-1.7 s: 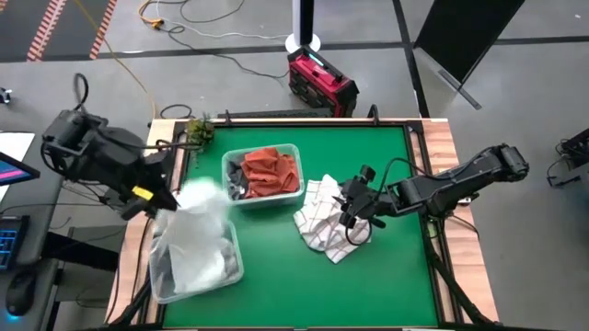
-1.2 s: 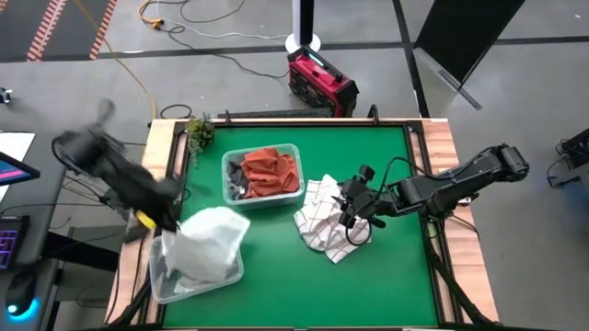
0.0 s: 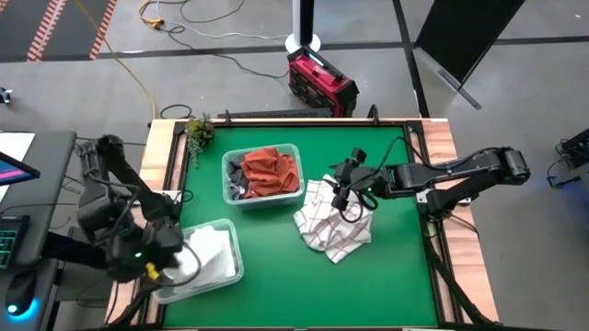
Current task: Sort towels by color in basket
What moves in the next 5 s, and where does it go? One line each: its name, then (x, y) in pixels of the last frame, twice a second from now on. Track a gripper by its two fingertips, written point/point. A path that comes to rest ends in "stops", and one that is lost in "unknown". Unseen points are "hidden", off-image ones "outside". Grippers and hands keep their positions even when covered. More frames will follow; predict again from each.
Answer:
robot's left gripper: (180, 269)/(180, 269) (214, 247)/(214, 247) (217, 251)/(217, 251) (207, 260)/(207, 260) (211, 257)/(207, 261) (212, 253)/(207, 261) (231, 228)/(228, 238) (276, 224)/(273, 232) (308, 216)/(306, 225) (319, 222)/(317, 232) (317, 229)/(317, 229)
robot's right gripper: (323, 180)/(328, 168) (322, 184)/(327, 172) (322, 188)/(327, 176) (322, 190)/(327, 178) (323, 192)/(327, 180) (322, 192)/(327, 179) (322, 191)/(326, 179) (334, 200)/(338, 188) (339, 202)/(343, 190) (349, 202)/(354, 190) (349, 201)/(354, 190)

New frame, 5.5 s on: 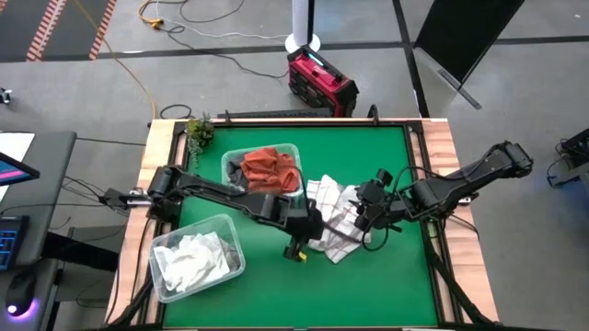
white checkered towel: (331, 219) (332, 219) (333, 217) (333, 218) (324, 211) (245, 193) (175, 215) (192, 250) (205, 250) stops
robot's left gripper: (314, 237)/(314, 238) (313, 224)/(308, 237) (310, 221)/(307, 229) (308, 221)/(308, 221) (308, 185)/(308, 185) (242, 143)/(242, 144) (137, 184)/(136, 185) (218, 217)/(218, 217) (194, 244)/(194, 244) (180, 278)/(180, 278) (196, 253)/(196, 253)
robot's right gripper: (349, 201)/(354, 190) (348, 201)/(354, 190) (348, 201)/(353, 190) (348, 201)/(354, 190) (348, 200)/(353, 188) (346, 199)/(352, 187) (345, 198)/(350, 187) (343, 197)/(349, 185) (340, 193)/(346, 181) (328, 176)/(334, 163) (320, 173)/(324, 160)

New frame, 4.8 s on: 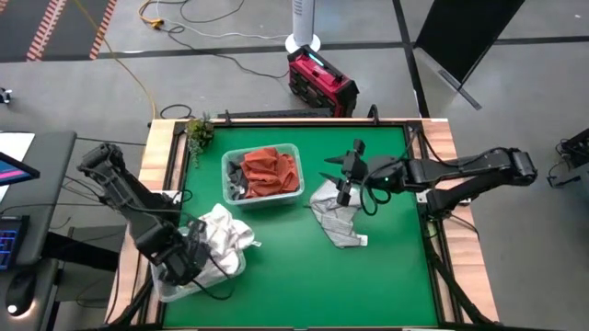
white checkered towel: (207, 248) (206, 253) (205, 254) (205, 253) (205, 254) (205, 259) (202, 259) (198, 257) (198, 261) stops
robot's left gripper: (195, 254)/(195, 255) (201, 263)/(201, 263) (205, 262)/(203, 263) (197, 257)/(191, 268) (228, 215)/(226, 226) (224, 245)/(218, 254) (223, 248)/(219, 255) (220, 246)/(217, 253) (220, 248)/(214, 254) (212, 262)/(209, 264) (213, 262)/(211, 264)
robot's right gripper: (320, 174)/(324, 161) (316, 178)/(320, 165) (315, 189)/(318, 175) stops

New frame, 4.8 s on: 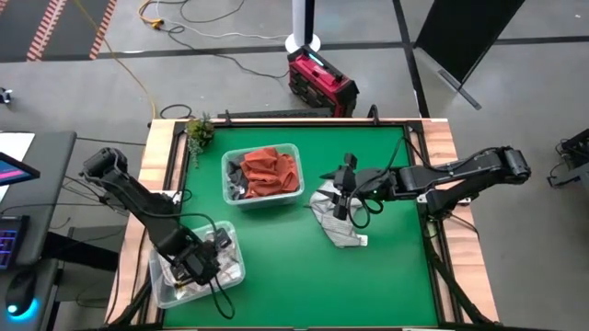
robot's left gripper: (213, 260)/(212, 260) (220, 254)/(218, 258) (235, 227)/(231, 232) (240, 230)/(234, 238) (231, 240)/(231, 240) (203, 249)/(203, 250) (198, 266)/(197, 267) (205, 262)/(199, 272) (203, 236)/(197, 249) (268, 202)/(269, 215) (290, 209)/(289, 223)

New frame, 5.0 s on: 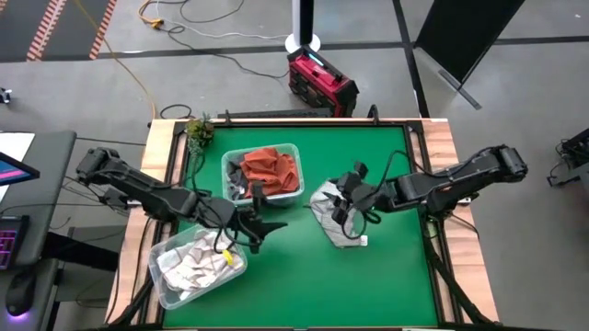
light grey towel: (337, 214) (336, 214) (335, 214) (330, 212) (323, 210) (317, 207) (313, 205) (310, 202) (305, 197) (268, 219) (232, 242)
robot's left gripper: (290, 209)/(289, 223) (261, 203)/(259, 218) (261, 205)/(259, 219) (260, 204)/(259, 219) (259, 202)/(258, 216) (284, 185)/(286, 200) (308, 183)/(310, 203) (312, 186)/(313, 208) (307, 197)/(307, 198) (242, 225)/(242, 226) (179, 264)/(178, 265)
robot's right gripper: (322, 193)/(328, 181) (334, 209)/(341, 198) (341, 213)/(348, 203) (333, 215)/(334, 213) (337, 201)/(337, 201) (326, 193)/(326, 193) (320, 196)/(320, 196) (313, 197)/(313, 196) (313, 209)/(316, 196) (325, 208)/(332, 189) (324, 201)/(332, 183)

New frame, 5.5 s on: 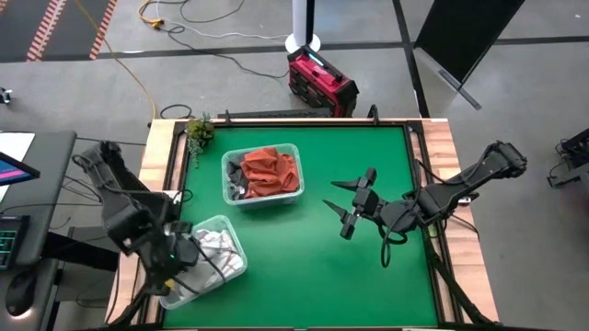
robot's left gripper: (186, 270)/(186, 271) (208, 261)/(207, 261) (202, 266)/(202, 266) (199, 265)/(199, 265) (208, 264)/(203, 268) (206, 257)/(198, 268) (205, 249)/(196, 263) (196, 246)/(186, 256) (199, 258)/(192, 264) (205, 247)/(199, 256) (210, 267)/(204, 274)

